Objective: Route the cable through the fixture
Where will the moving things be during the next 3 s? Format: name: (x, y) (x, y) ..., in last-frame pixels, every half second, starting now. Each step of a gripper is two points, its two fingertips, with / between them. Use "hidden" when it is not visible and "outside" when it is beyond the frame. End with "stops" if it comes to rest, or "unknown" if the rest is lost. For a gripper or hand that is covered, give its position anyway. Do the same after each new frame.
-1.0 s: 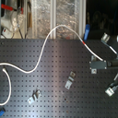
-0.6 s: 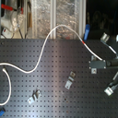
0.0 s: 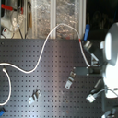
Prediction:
robot's right gripper: (97, 67)/(97, 66) (91, 64)/(91, 63) (91, 63)/(91, 62) (92, 63)/(91, 62) (91, 66)/(91, 65) (89, 65)/(89, 64) (87, 65)/(87, 64)

